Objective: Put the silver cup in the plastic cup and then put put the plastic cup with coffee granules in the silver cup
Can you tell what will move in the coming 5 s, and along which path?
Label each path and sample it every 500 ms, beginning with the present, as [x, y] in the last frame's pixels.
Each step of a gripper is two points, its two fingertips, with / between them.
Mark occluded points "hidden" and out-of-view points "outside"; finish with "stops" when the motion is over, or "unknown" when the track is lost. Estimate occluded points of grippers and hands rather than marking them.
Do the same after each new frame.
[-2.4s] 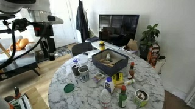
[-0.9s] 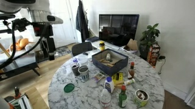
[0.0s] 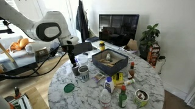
silver metal cup: [84, 73] [84, 73] [84, 73] [85, 73] [85, 73] [85, 73] [85, 73] [85, 74] [84, 69] [82, 61] [80, 53]
gripper: [76, 66]/[74, 60] [78, 80]/[76, 73] [78, 82]/[77, 75] [81, 79]/[80, 72] [81, 81]/[79, 74] [82, 79]/[81, 72] [84, 77]/[84, 70] [84, 76]/[84, 73] [85, 76]/[85, 76] [85, 67]/[85, 66] [83, 54]/[83, 53]

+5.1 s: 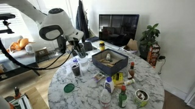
silver metal cup: [80, 51] [78, 53] [81, 55] [83, 61] [84, 62] stops
gripper: [81, 52]/[81, 52] [80, 54]/[79, 54] [83, 57]/[82, 56] [85, 61]/[84, 59] [84, 62]/[80, 57] [81, 67]/[77, 62] [76, 74]/[73, 67] [74, 73]/[72, 66] [75, 74]/[74, 69] [75, 72]/[75, 71] [75, 71]/[75, 71]

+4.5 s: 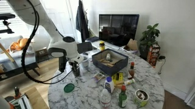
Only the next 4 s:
plastic cup with coffee granules: [76, 71] [75, 70] [75, 61] [77, 51] [80, 54] [83, 57] [84, 62] stops
gripper: [76, 72]/[75, 71] [75, 71]/[75, 71] [76, 61]/[76, 61] [76, 49]/[76, 49] [81, 52]/[81, 52] [83, 55]/[83, 55] [85, 57]/[83, 55] [85, 56]/[81, 51] [81, 55]/[77, 50]

